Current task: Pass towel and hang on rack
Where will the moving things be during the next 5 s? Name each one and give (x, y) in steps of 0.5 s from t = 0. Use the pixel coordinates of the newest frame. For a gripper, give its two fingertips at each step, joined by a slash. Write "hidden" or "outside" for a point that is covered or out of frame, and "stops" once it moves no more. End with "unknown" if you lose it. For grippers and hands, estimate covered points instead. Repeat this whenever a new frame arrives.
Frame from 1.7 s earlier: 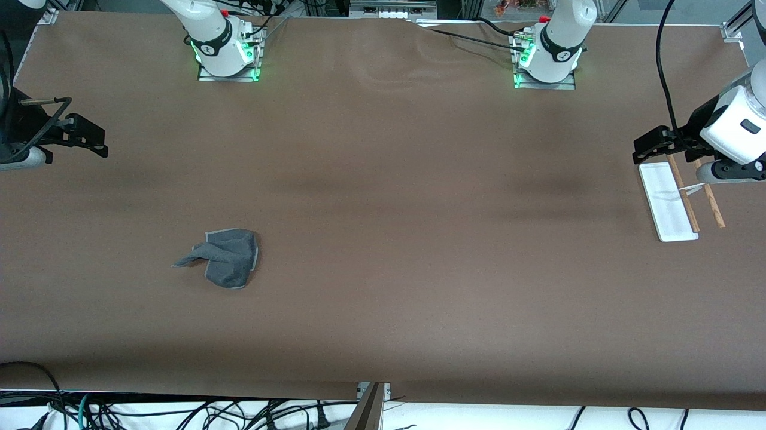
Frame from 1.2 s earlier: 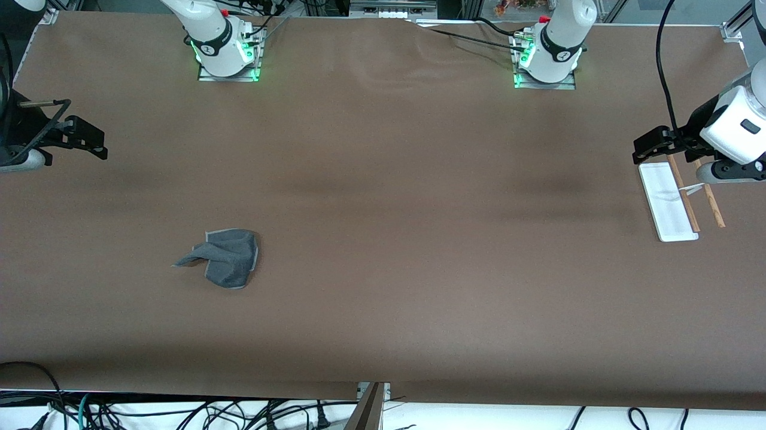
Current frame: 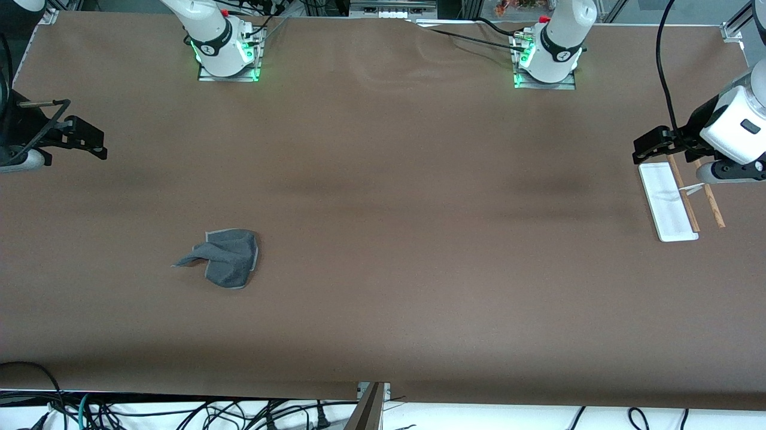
gray towel: (225, 257) (225, 257) (225, 257) (225, 257) (225, 257) (225, 257) (225, 257) (226, 263) (292, 251) (358, 234) (411, 205)
robot's right gripper: (52, 160)/(103, 155) (61, 178)/(110, 173) (100, 235)/(143, 230) (138, 265)/(174, 262) (161, 262)/(192, 267) (165, 261)/(190, 266) (178, 265)/(180, 266) (188, 270)/(189, 270) (259, 250)/(259, 250) (338, 223)/(339, 223) (414, 177)/(415, 177)

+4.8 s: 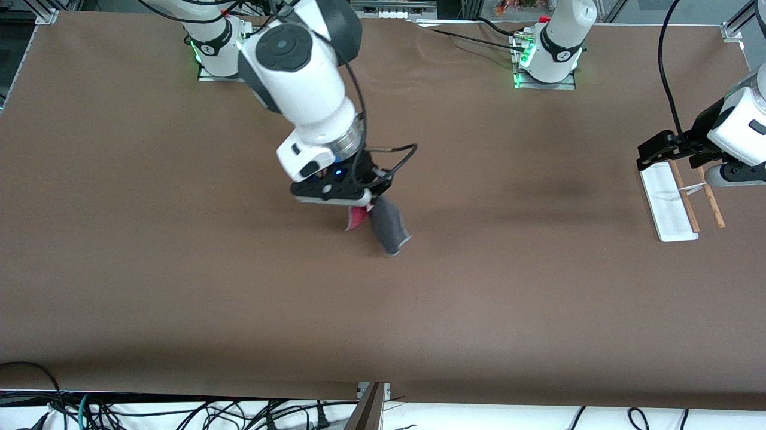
gray towel: (383, 225) (440, 184) (435, 187) (429, 189) (429, 190) (429, 190) (429, 190) (429, 191) (426, 191) (424, 191) (440, 193)
robot's left gripper: (641, 165)/(688, 163) (631, 175)/(676, 173) (621, 174)/(665, 173) (598, 189)/(630, 198) (530, 189)/(553, 208) (460, 173)/(480, 200) (434, 156)/(451, 185) (431, 159)/(449, 187) (424, 162)/(441, 191) (425, 178)/(430, 186) (447, 194)/(447, 195)
robot's right gripper: (371, 202)/(371, 202) (433, 167)/(434, 167) stops

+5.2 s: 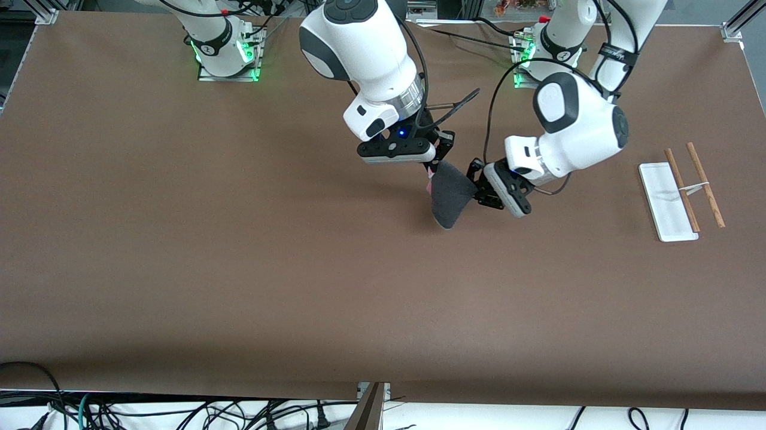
gray towel: (450, 195) (506, 208) (573, 199) (624, 192) (672, 187) (704, 186) stops
robot's left gripper: (459, 195)/(459, 196) (510, 202)/(511, 202) (578, 188)/(578, 189) (646, 180)/(647, 181) (700, 177)/(701, 177) (711, 175)/(712, 176) (701, 182)/(702, 183) (706, 175)/(710, 186) (727, 170)/(739, 198) (756, 173)/outside (738, 184)/(759, 213)
robot's right gripper: (431, 170)/(433, 170) (410, 174)/(443, 173) (312, 212)/(356, 206) (162, 242)/(211, 239) (50, 216)/(102, 219) (43, 171)/(95, 175) (53, 155)/(104, 156) (61, 157)/(109, 158) stops

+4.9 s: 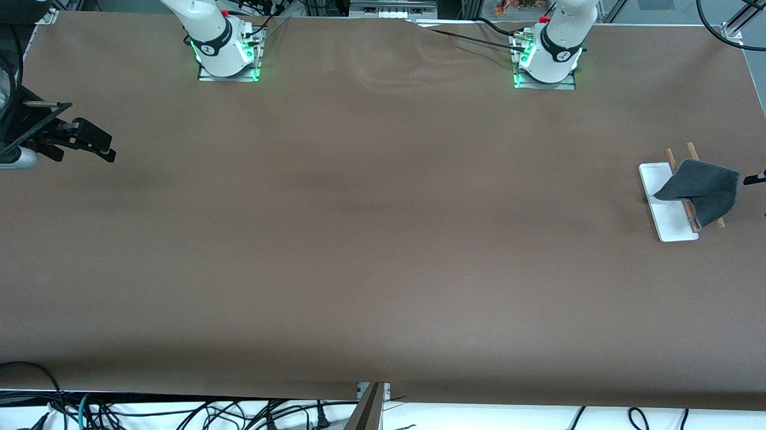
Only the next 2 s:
robot's left gripper: (743, 184)/(762, 213) (701, 182)/(733, 206) (657, 164)/(698, 174) (632, 152)/(676, 154) (636, 154)/(680, 155)

